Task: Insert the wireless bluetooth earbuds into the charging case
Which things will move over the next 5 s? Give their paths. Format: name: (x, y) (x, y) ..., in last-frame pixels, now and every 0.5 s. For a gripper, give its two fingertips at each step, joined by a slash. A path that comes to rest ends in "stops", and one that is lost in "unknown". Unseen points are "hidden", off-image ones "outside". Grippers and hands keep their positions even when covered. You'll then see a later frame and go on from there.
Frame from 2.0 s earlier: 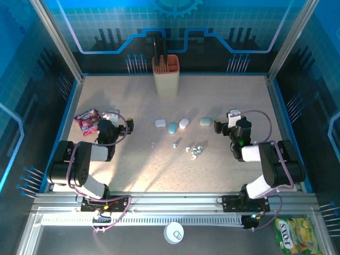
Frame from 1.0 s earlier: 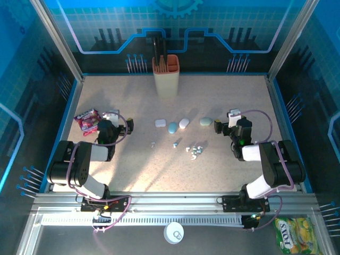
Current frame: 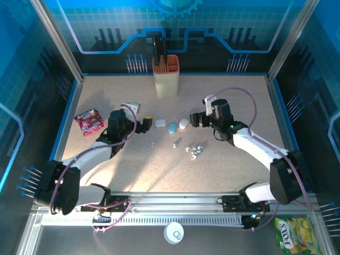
blue charging case: (173, 128) (173, 128) (173, 128) (173, 128) (173, 128) (172, 128) (172, 128) (173, 130) (176, 142) (180, 154) (178, 158)
robot's left gripper: (132, 111)/(150, 117) (143, 109)/(159, 114) (144, 119)/(161, 114) (134, 125)/(150, 116) (128, 126)/(144, 117) (126, 126)/(142, 118) (126, 127)/(142, 118) (127, 128)/(144, 121) (132, 125)/(148, 119) (132, 126)/(148, 120) (131, 131)/(147, 126)
robot's right gripper: (193, 115)/(211, 111) (185, 123)/(203, 121) (185, 124)/(202, 122) (172, 121)/(185, 117) (167, 125)/(176, 124) (167, 126)/(177, 125) (167, 127)/(177, 126) (168, 128)/(174, 128) (177, 137)/(183, 137) (177, 153)/(184, 152) (173, 159)/(184, 157)

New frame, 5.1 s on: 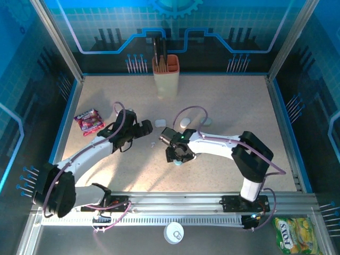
blue charging case: (178, 159) (178, 159) (178, 159) hidden hidden hidden hidden (190, 157) (191, 154) (193, 150) (194, 136)
robot's left gripper: (131, 132)/(148, 126) (148, 143)/(167, 141) (169, 161)/(187, 161) (172, 162)/(184, 162) (176, 160)/(182, 161) (177, 152)/(182, 155) (183, 156)/(185, 162) (185, 157)/(188, 163) (186, 157)/(189, 163) (185, 148)/(193, 165) (171, 134)/(182, 150)
robot's right gripper: (172, 158)/(184, 156) (202, 146)/(216, 148) (211, 145)/(225, 148) (210, 146)/(223, 149) (208, 145)/(222, 147) (207, 142)/(217, 146) (199, 152)/(203, 155) (193, 155)/(196, 157) (193, 155)/(195, 156) (195, 150)/(196, 151) (200, 133)/(200, 135)

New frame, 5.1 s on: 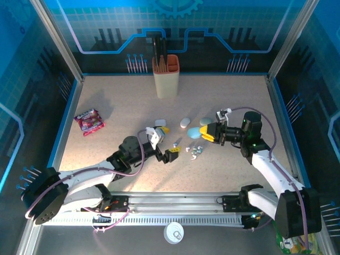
blue charging case: (194, 133) (194, 122) (195, 122) (195, 123) (195, 124) (194, 125) (191, 129) (187, 132) (185, 133) (183, 133) (180, 130)
robot's left gripper: (170, 131)/(181, 147) (183, 125)/(191, 143) (194, 119)/(198, 135) (197, 119)/(199, 132) (198, 122)/(199, 130) (198, 123)/(199, 130) (190, 129)/(191, 135) (188, 133)/(189, 139) (186, 134)/(187, 140) (186, 136)/(186, 142) (183, 134)/(184, 140)
robot's right gripper: (201, 131)/(201, 133) (202, 120)/(201, 123) (202, 120)/(201, 123) (202, 122)/(201, 124) (202, 122)/(201, 124) (203, 121)/(201, 127) (199, 127)/(206, 124) (186, 143)/(195, 129) (189, 137)/(199, 125) (187, 130)/(197, 118) (188, 128)/(198, 115)

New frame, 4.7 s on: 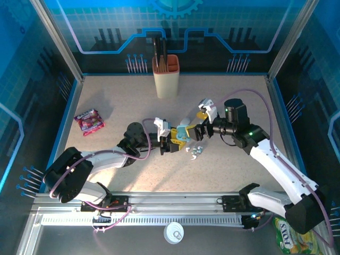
blue charging case: (183, 133) (178, 129) (167, 124) (164, 123) (164, 123) (164, 124) (164, 125) (164, 126) (165, 127) stops
robot's left gripper: (185, 136)/(186, 142) (179, 131)/(180, 137) (169, 127)/(171, 133) (165, 125)/(167, 131) (165, 126)/(168, 131) (166, 126)/(168, 132) (166, 127)/(168, 133) (166, 129)/(168, 134) (167, 130)/(169, 135) stops
robot's right gripper: (187, 128)/(197, 116) (193, 125)/(205, 113) (200, 132)/(212, 132) (201, 150)/(206, 152) (197, 148)/(202, 151) (198, 150)/(201, 152) (200, 150)/(202, 151) (205, 156)/(207, 156) (202, 155)/(207, 156) (200, 154)/(205, 156) (205, 148)/(211, 149)

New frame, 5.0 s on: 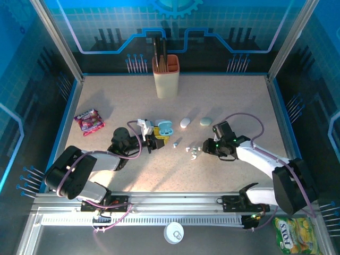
blue charging case: (166, 128) (158, 124) (150, 121) (146, 119) (146, 119) (147, 120) (157, 126) (168, 132) (171, 135) stops
robot's left gripper: (167, 131)/(169, 137) (151, 124)/(154, 128) (148, 121)/(151, 126) (148, 121)/(151, 126) (148, 122)/(151, 126) (148, 122)/(151, 127) (160, 130)/(163, 135) (170, 136)/(172, 141) (175, 139)/(176, 145) stops
robot's right gripper: (205, 148)/(211, 149) (202, 147)/(208, 145) (203, 151)/(207, 148) (203, 151)/(207, 148) (204, 152)/(208, 149) (205, 151)/(207, 149) (203, 151)/(206, 150) (196, 146)/(199, 146) (180, 141)/(182, 140) (177, 139)/(179, 138) (176, 139)/(180, 138)

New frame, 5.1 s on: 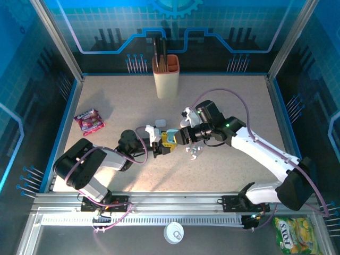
blue charging case: (173, 136) (160, 126) (150, 122) (140, 117) (140, 118) (139, 118) (135, 116) (131, 114) (132, 115) (140, 117) (151, 118)
blue earbud 1: (174, 139) (163, 128) (154, 124) (144, 119) (144, 119) (143, 119) (139, 118) (135, 116) (136, 117) (145, 119) (155, 120)
robot's left gripper: (175, 138)/(176, 144) (162, 128)/(165, 133) (147, 123)/(151, 127) (141, 121)/(146, 124) (141, 121)/(146, 124) (141, 121)/(145, 124) (136, 120)/(141, 122) (132, 118)/(137, 120) (133, 118)/(138, 120) (140, 121)/(145, 124) (160, 122)/(164, 127)
robot's right gripper: (175, 139)/(182, 137) (184, 138)/(194, 138) (173, 143)/(183, 140) (171, 143)/(180, 138) (175, 145)/(184, 139) (181, 147)/(191, 140) (176, 142)/(185, 137) (179, 146)/(184, 142) (180, 145)/(182, 143) (183, 144)/(185, 143) (185, 133)/(188, 132)

